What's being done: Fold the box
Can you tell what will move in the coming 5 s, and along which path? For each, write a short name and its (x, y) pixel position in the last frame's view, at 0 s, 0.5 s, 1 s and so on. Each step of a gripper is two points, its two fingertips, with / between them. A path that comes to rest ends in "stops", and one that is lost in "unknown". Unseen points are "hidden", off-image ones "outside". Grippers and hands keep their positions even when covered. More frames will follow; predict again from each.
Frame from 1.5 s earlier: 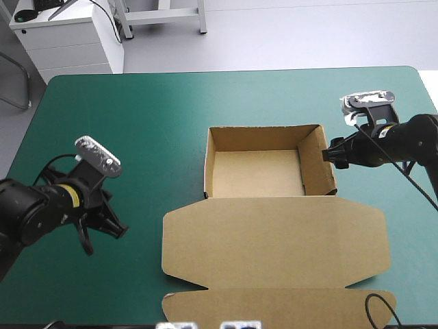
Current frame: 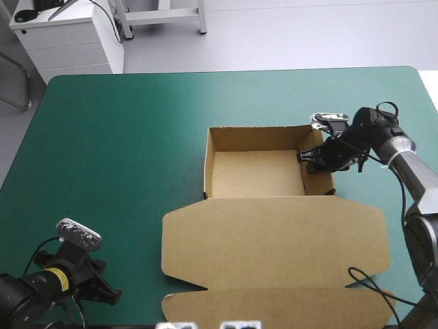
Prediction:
open brown cardboard box: (274, 223) (301, 194) (328, 170) (355, 171) (369, 171) (372, 169) stops
left gripper: (118, 297)/(104, 265) (118, 297)/(104, 265) (118, 297)/(104, 264) (119, 295)/(105, 263) (119, 294)/(105, 261) (119, 293)/(105, 260) (119, 294)/(106, 260) (120, 295)/(106, 260) (121, 293)/(107, 259) (122, 288)/(109, 251) (117, 298)/(107, 256)
right gripper: (298, 157)/(308, 168) (325, 129)/(334, 136) (353, 107)/(362, 111) (391, 116)/(399, 121) (415, 119)/(421, 125) (426, 115)/(429, 124) (394, 127)/(402, 126) (358, 140)/(373, 128) (351, 203)/(368, 180) (352, 303)/(370, 259) (347, 308)/(365, 264)

